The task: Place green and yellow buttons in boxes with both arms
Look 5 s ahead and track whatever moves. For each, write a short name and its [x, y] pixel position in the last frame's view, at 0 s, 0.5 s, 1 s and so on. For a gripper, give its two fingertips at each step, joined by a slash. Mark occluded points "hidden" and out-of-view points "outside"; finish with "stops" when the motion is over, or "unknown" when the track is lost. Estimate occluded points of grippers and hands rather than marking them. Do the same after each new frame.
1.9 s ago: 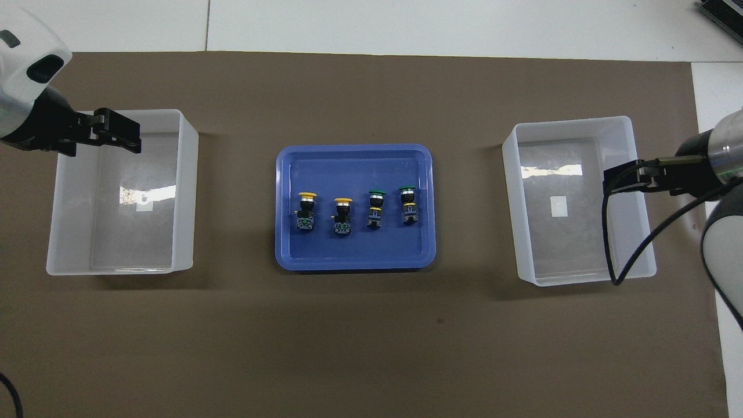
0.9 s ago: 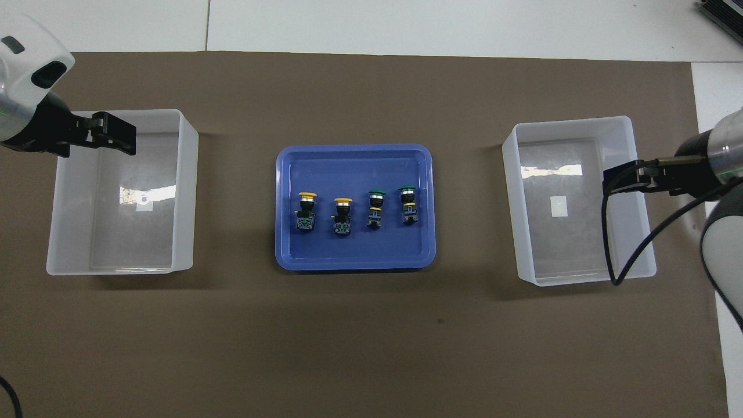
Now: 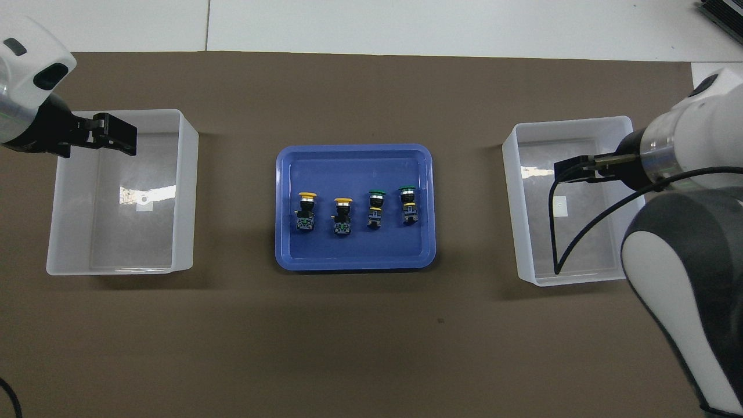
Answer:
green push button: [409, 204] [409, 204] [409, 204] [409, 204] [409, 204] [409, 204] [411, 200] [432, 184] [484, 160] [549, 165] [556, 165]
robot's left gripper: [130, 147]/[67, 149] [138, 154]/[76, 155] [138, 154]/[76, 155] [137, 156]/[76, 158] [160, 159]/[100, 159] [239, 169]/[187, 171] [278, 182]/[231, 185] [316, 189]/[275, 191] [323, 191]/[283, 192] [331, 197]/[291, 197] [331, 198]/[294, 199]
robot's right gripper: [594, 170]/[538, 173] [509, 169]/[460, 173] [466, 175]/[421, 182] [448, 181]/[406, 190] [435, 193]/[395, 204] [423, 202]/[394, 208] [415, 205]/[402, 208] [433, 185]/[419, 187] [515, 159]/[499, 161] [570, 167]/[554, 168] [564, 167]/[551, 167]

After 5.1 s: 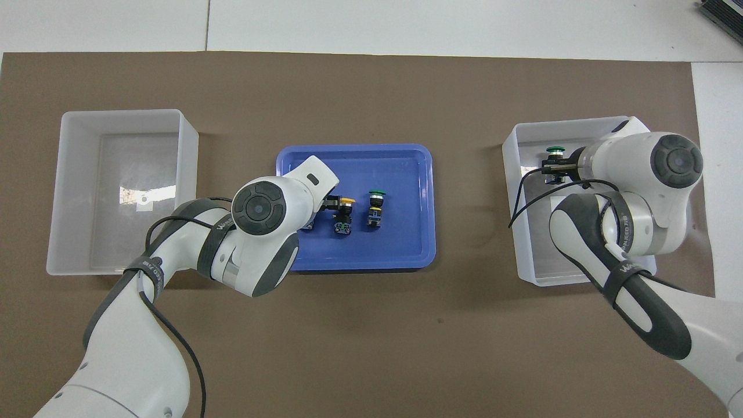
yellow push button: [305, 211] [309, 212] [307, 205] [274, 181] [219, 166] [165, 170] [144, 181] [157, 181] [161, 180] hidden [161, 180]
green push button: [376, 209] [376, 209] [376, 209] [376, 209] [376, 209] [376, 209] hidden hidden hidden [485, 163] [544, 165]
robot's left gripper: [328, 198]/[295, 199] [317, 199]/[303, 199] [316, 194]/[302, 194] [282, 164]/[267, 166] [185, 141]/[167, 141] [143, 151]/[127, 151] [163, 171]/[148, 171] [168, 169]/[134, 169] [159, 143]/[122, 142] [228, 141]/[193, 140] [310, 164]/[276, 164]
robot's right gripper: [563, 168]/[550, 168] [570, 167]/[550, 167] [597, 151]/[552, 152] [564, 154]/[516, 153] [479, 169]/[432, 164] [434, 183]/[391, 180] [408, 194]/[367, 190] [399, 202]/[374, 200] [406, 185]/[391, 184] [480, 152]/[464, 152] [560, 151]/[544, 154]

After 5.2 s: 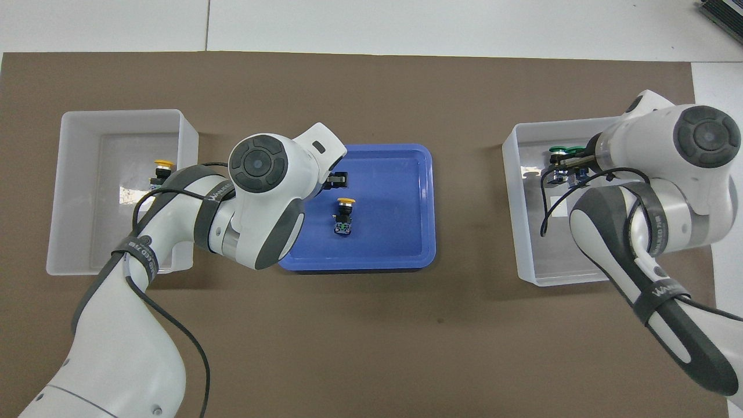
yellow push button: [344, 216] [344, 216] [344, 216] [344, 216] [343, 216] [335, 209] [270, 166] [150, 152] [108, 170] [116, 187] [127, 198]
green push button: [577, 166] [578, 166] [575, 164] [572, 162] [570, 159] [565, 153] stops
green push button: [558, 165] [558, 165] [556, 164] [553, 162] [550, 162] [542, 163] stops
robot's left gripper: [333, 178]/[299, 178] [351, 197]/[318, 195] [357, 207]/[328, 206] [356, 209]/[333, 209] [351, 209]/[337, 209] [342, 193]/[328, 193] [260, 143]/[244, 146] [155, 136]/[139, 136] [117, 161]/[102, 161] [130, 186]/[116, 187] [137, 177]/[102, 178]
robot's right gripper: [584, 157]/[568, 160] [590, 155]/[575, 158] [585, 155]/[571, 157] [578, 151]/[564, 153] [586, 149]/[552, 154] [606, 136]/[561, 144] [601, 136]/[550, 141] [617, 140]/[561, 144] [627, 139]/[569, 140] [645, 155]/[582, 157] [658, 162]/[593, 162]

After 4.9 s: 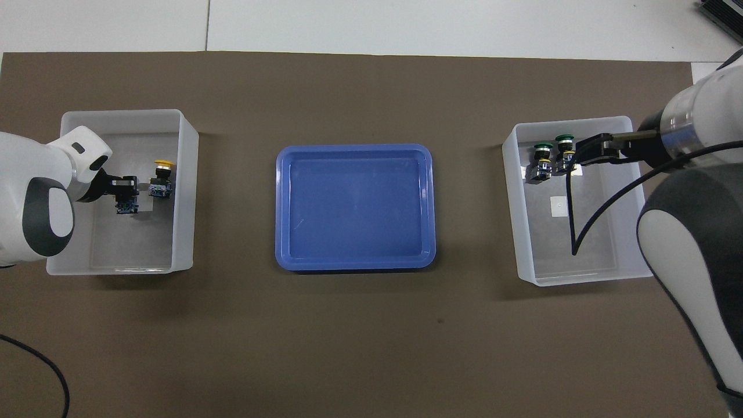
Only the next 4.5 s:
robot's left gripper: [138, 183]/[107, 184] [125, 152]/[86, 150] [125, 153]/[80, 148] [98, 168]/[46, 163] [108, 187]/[52, 182] [84, 182]/[23, 178] [80, 182]/[16, 178] [82, 182]/[18, 178] [91, 176]/[28, 171] [91, 174]/[27, 169]
robot's right gripper: [654, 158]/[590, 159] [677, 185]/[611, 183] [675, 190]/[609, 189] [666, 198]/[604, 197] [667, 198]/[605, 197] [674, 195]/[612, 193] [687, 196]/[625, 192] stops

